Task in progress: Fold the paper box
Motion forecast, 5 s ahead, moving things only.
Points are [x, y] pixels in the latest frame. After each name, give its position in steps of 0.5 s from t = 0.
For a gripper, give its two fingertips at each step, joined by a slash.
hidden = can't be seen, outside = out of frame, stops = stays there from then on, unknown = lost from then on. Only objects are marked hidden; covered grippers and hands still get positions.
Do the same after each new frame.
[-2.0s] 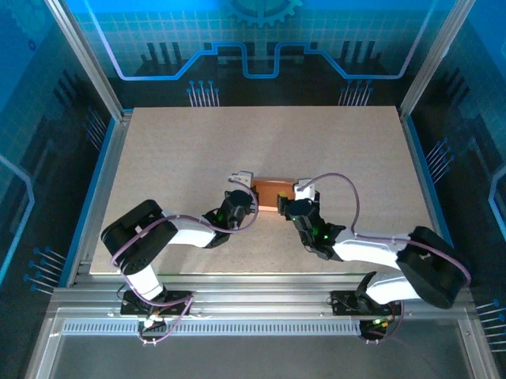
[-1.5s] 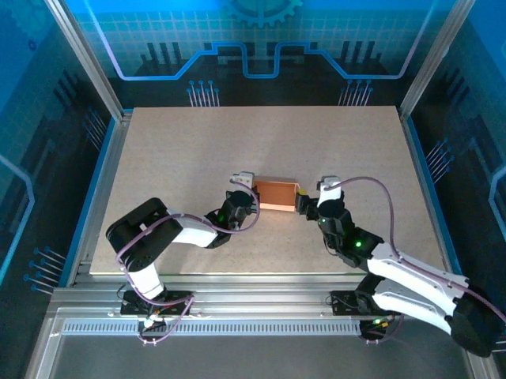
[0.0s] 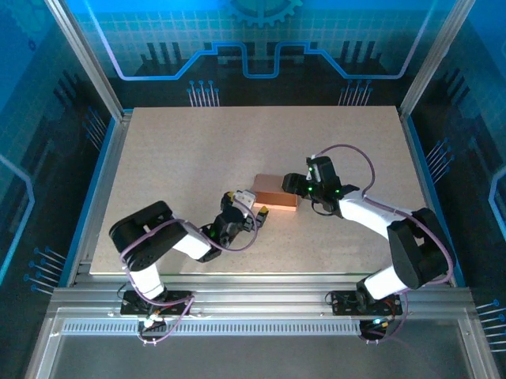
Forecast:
robot's left gripper: [239, 195]/[262, 207] [242, 190]/[265, 207] [233, 161]/[259, 166] [239, 178]/[264, 182] [243, 193]/[258, 195] [249, 194]/[257, 195] [247, 193]/[260, 194] [245, 182]/[255, 181] [248, 188]/[255, 187] [246, 188]/[251, 187] [246, 188]/[250, 186]
robot's right gripper: [287, 182]/[304, 186] [286, 181]/[304, 185] [286, 181]/[304, 184] [283, 181]/[307, 184] [284, 188]/[301, 190] [285, 193]/[295, 194] [284, 188]/[300, 192] [292, 184]/[306, 191] [289, 186]/[301, 194] [286, 187]/[298, 195] [284, 183]/[294, 192]

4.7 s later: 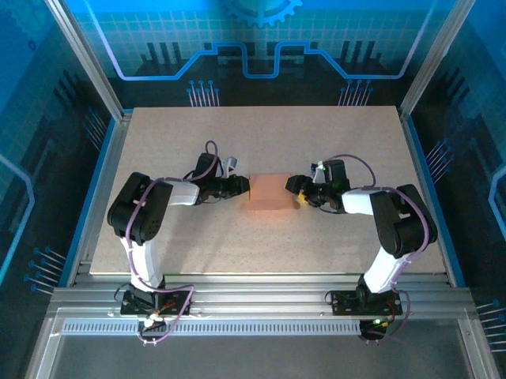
orange paper box: [271, 192] [270, 191] [268, 189] [267, 189] [268, 188] [268, 186] [279, 173] [292, 157] [292, 154] [288, 155] [284, 156]
robot's left gripper: [246, 188]/[250, 187] [245, 188]/[249, 186] [244, 186]/[247, 185] [243, 186]/[246, 185] [242, 186]/[245, 184] [237, 186]/[247, 182] [222, 158]/[240, 168] [233, 150]/[249, 175] [254, 155]/[262, 176] [260, 156]/[265, 171] [261, 158]/[265, 169]
robot's right gripper: [286, 186]/[297, 194] [281, 182]/[292, 191] [280, 179]/[292, 190] [277, 179]/[287, 188] [276, 182]/[282, 188] [276, 182]/[281, 188] [290, 168]/[294, 174] [308, 152]/[311, 158] [307, 150]/[308, 158] [298, 152]/[299, 159] [296, 153]/[298, 160]

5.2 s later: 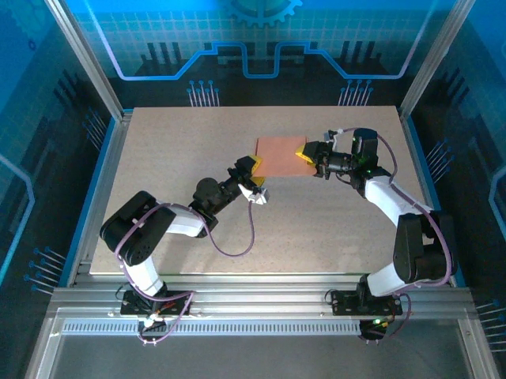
orange paper box: [282, 156] [282, 157] [281, 159] [281, 172] [279, 194] [275, 205] stops
robot's left gripper: [261, 159]/[264, 168] [261, 161]/[265, 169] [261, 164]/[265, 172] [261, 175]/[264, 185] [259, 192]/[261, 203] [256, 202]/[257, 213] stops
robot's right gripper: [296, 152]/[298, 161] [296, 152]/[298, 162] [304, 149]/[308, 162] [319, 154]/[328, 163] [302, 176]/[319, 167] [299, 194]/[308, 184] [297, 198]/[302, 193] [299, 199]/[302, 197] [303, 201]/[304, 201] [303, 200]/[303, 200] [301, 197]/[302, 196]

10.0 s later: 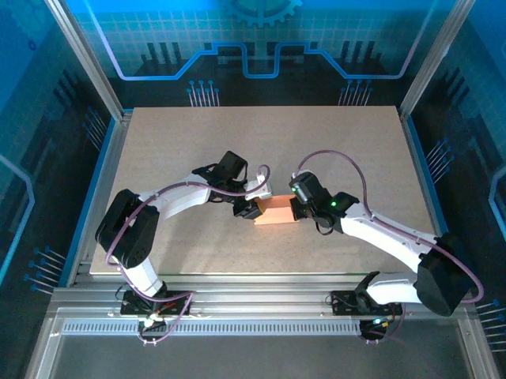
robot's left gripper: [260, 204]/[262, 213] [258, 205]/[261, 219] [257, 196]/[262, 221] [250, 187]/[260, 214] [230, 179]/[247, 194] [245, 196]/[253, 209] [249, 204]/[253, 211] [251, 207]/[253, 210] [253, 207]/[253, 207] [250, 201]/[257, 210] [245, 211]/[245, 211]

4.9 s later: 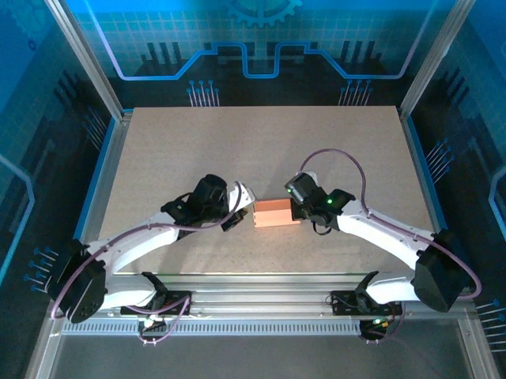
robot's left gripper: [246, 208]/[246, 209] [252, 207]/[253, 211] [250, 200]/[253, 210] [248, 198]/[251, 207] [248, 205]/[248, 207] [248, 203]/[249, 203] [249, 193]/[249, 193] [247, 196]/[248, 197] [248, 196]/[249, 197] [249, 196]/[249, 197] [248, 192]/[248, 192]

